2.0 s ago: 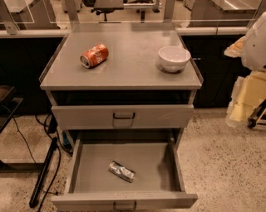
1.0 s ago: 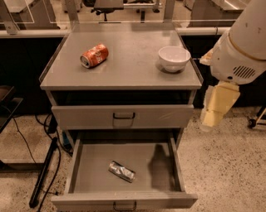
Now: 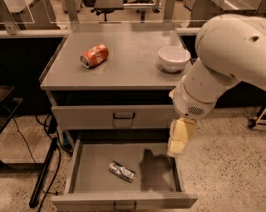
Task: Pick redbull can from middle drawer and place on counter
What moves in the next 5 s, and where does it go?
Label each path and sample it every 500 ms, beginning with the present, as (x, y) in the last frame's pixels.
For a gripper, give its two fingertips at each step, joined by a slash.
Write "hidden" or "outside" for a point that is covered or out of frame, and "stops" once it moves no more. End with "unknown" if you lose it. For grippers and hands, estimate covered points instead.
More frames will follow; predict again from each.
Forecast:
robot gripper with yellow fingers: (172, 155)/(172, 142) (165, 157)/(165, 144) (146, 161)/(146, 149) (144, 161)/(144, 149) (142, 160)/(143, 149) (140, 161)/(141, 149) (137, 164)/(138, 152) (131, 168)/(132, 156) (127, 170)/(129, 158) (123, 174)/(125, 161) (121, 178)/(123, 165)

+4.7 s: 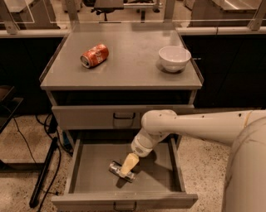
silver and blue Red Bull can: (122, 172) (122, 172) (122, 172) (122, 172) (122, 172) (122, 172) (122, 172) (121, 173) (120, 174) (121, 176) (125, 180)
robot gripper with yellow fingers: (122, 176)/(124, 163) (120, 179)/(123, 166) (118, 184)/(122, 169) (116, 187)/(120, 171) (113, 185)/(118, 169) (113, 184)/(118, 169) (116, 181)/(120, 171) (120, 177)/(122, 172) (121, 176)/(123, 173) (123, 175)/(124, 173) (127, 173)/(127, 171)

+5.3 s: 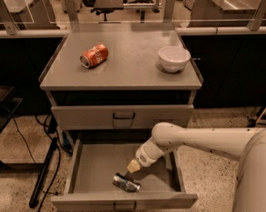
robot gripper with yellow fingers: (129, 171)/(129, 169) (129, 171)/(129, 169) (129, 171)/(129, 169) (125, 175)/(127, 167) (119, 180)/(124, 164) (116, 180)/(121, 164) (113, 179)/(117, 163) (113, 182)/(117, 166) (111, 184)/(116, 169) stops

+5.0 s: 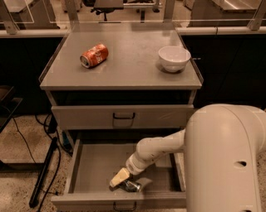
silver and blue Red Bull can: (127, 183) (127, 183) (127, 183) (128, 182) (130, 181) (130, 181) (133, 179) (136, 178) (137, 176) (139, 172) (140, 170)
robot gripper with yellow fingers: (112, 185)/(117, 169) (113, 186)/(118, 170) (116, 184)/(121, 171) (120, 181)/(124, 172) (122, 180)/(127, 173) (122, 180)/(127, 173) (124, 177)/(129, 170) (126, 175)/(132, 168) (127, 174)/(133, 166) (128, 171)/(134, 163) (128, 168)/(134, 160)

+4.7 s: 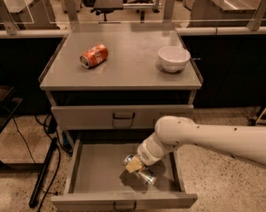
silver and blue Red Bull can: (140, 171) (139, 169) (139, 163) (139, 155) (140, 147) (142, 131) (143, 123) (143, 115) (142, 99) (141, 82) (139, 74)
robot gripper with yellow fingers: (128, 169)/(135, 161) (127, 168)/(134, 159) (127, 162)/(134, 153) (127, 154)/(134, 145) (127, 146)/(134, 137) (129, 130)/(136, 121) (129, 122)/(137, 113) (129, 114)/(136, 105) (128, 98)/(136, 89) (127, 82)/(135, 72) (125, 73)/(133, 64)

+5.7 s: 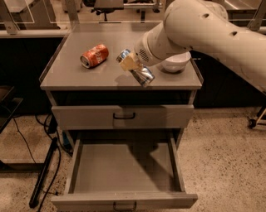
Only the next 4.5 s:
silver and blue Red Bull can: (136, 68) (133, 63) (134, 58) (135, 54) (136, 49) (143, 47) (144, 47) (144, 48) (142, 51) (143, 50)
robot gripper with yellow fingers: (122, 67)/(131, 58) (121, 61)/(131, 53) (122, 55)/(132, 48) (123, 50)/(134, 44) (125, 45)/(136, 40) (131, 43)/(142, 38) (134, 43)/(145, 38) (134, 43)/(146, 39) (133, 45)/(145, 42) (133, 44)/(145, 41)

